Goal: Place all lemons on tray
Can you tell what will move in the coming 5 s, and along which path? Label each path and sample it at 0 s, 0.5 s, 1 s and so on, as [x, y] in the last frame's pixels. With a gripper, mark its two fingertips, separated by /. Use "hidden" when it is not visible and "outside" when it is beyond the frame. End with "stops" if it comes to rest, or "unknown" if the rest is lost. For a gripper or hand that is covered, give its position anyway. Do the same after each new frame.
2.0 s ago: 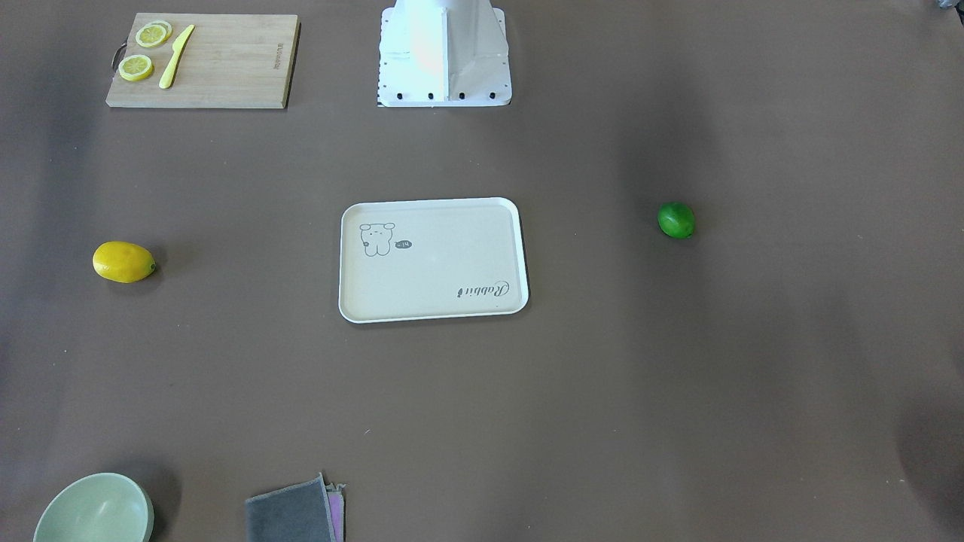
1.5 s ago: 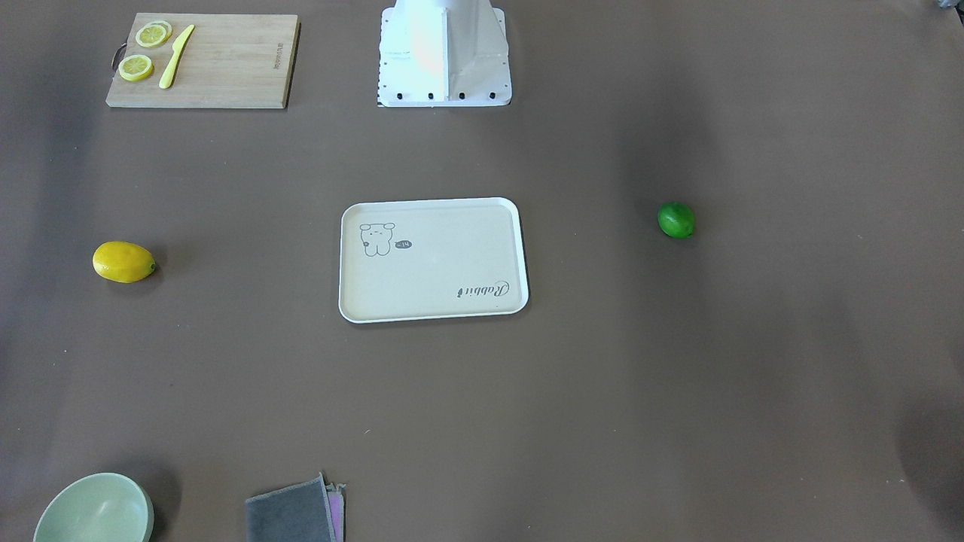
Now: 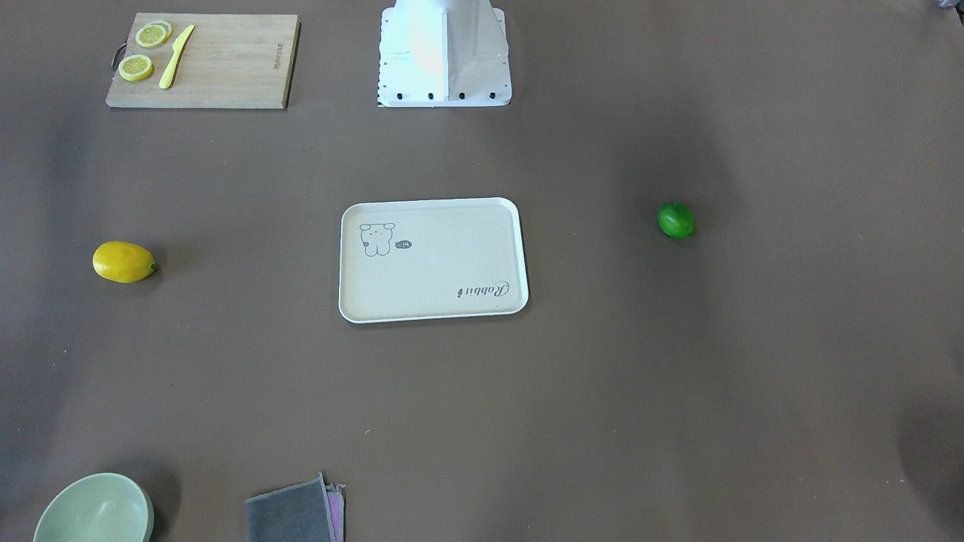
green lime: [676, 220] [676, 220] [676, 220] [676, 220] [676, 220] [676, 220] [676, 220] [664, 220] [644, 223] [586, 235] [528, 248]
robot's left gripper: outside outside [935, 208]/[880, 179] [805, 206]/[760, 188] [734, 202]/[691, 192] [705, 206]/[662, 197] [695, 218]/[652, 210] [682, 224]/[644, 216] [653, 225]/[630, 219] [571, 244]/[547, 237] [517, 249]/[492, 242]
robot's right gripper: outside outside [77, 216]/[7, 229] [90, 218]/[21, 230] stops

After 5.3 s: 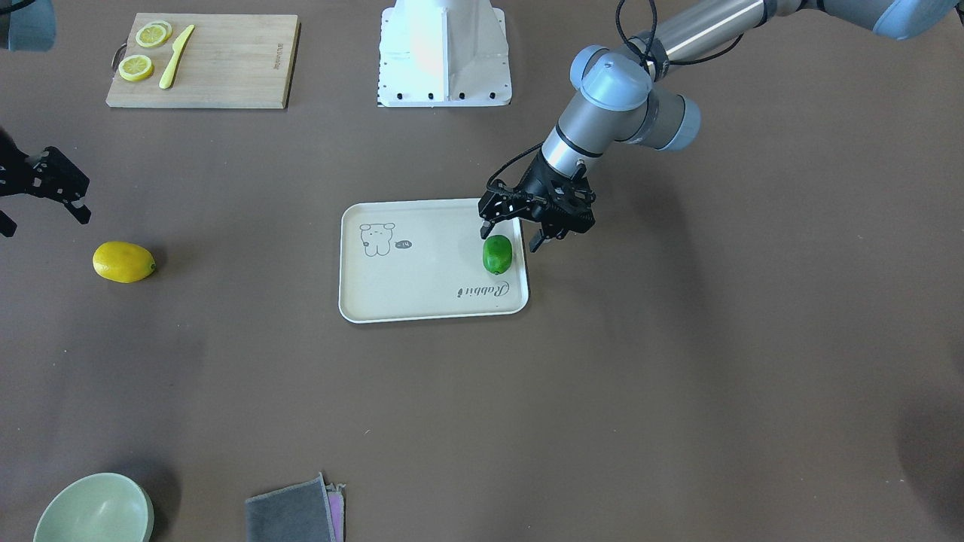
yellow lemon: [123, 262] [123, 262] [123, 262] [123, 262] [124, 262] [124, 262] [125, 262] [179, 265] [269, 259] [399, 242] [440, 242]
robot's left gripper: [529, 250]/[487, 238] [609, 258]/[563, 242] [693, 266]/[646, 246] [768, 272]/[719, 249] [851, 274]/[797, 248] [857, 271]/[804, 245] stops
robot's right gripper: [85, 221]/[16, 232] [73, 225]/[4, 235] [67, 238]/outside [87, 232]/[28, 269] [107, 230]/[64, 271] [130, 236]/[91, 277] [147, 244]/[111, 283] [171, 259]/[140, 286] [302, 252]/[267, 272] [424, 241]/[387, 254] [402, 239]/[346, 257]

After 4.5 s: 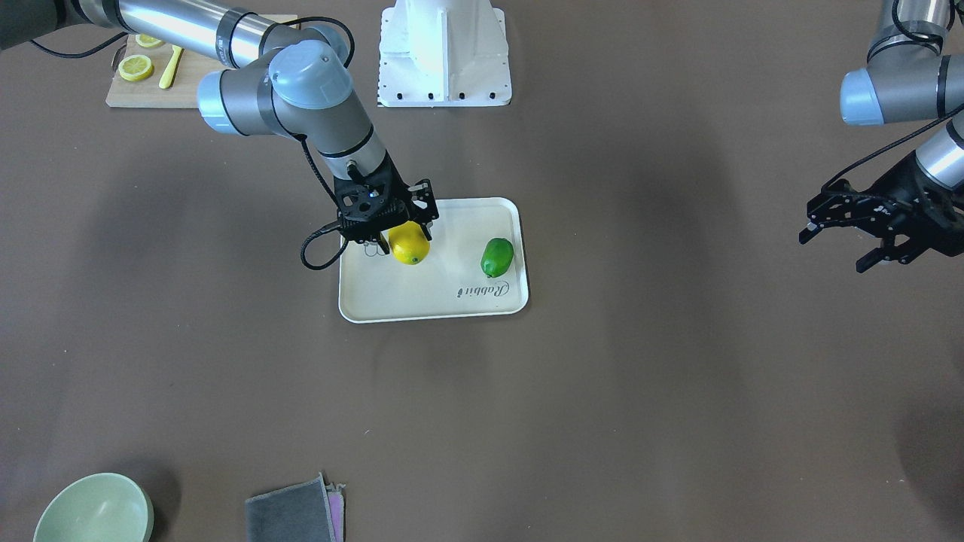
yellow lemon: [407, 241] [442, 242] [457, 240] [455, 237] stops
robot's left gripper: [856, 267]/[803, 240] [856, 266]/[804, 240] [885, 264]/[831, 239] outside outside outside outside outside outside stops
robot's right gripper: [426, 241]/[388, 254] [396, 239]/[339, 257] [192, 265]/[127, 289] outside outside outside outside outside outside outside outside

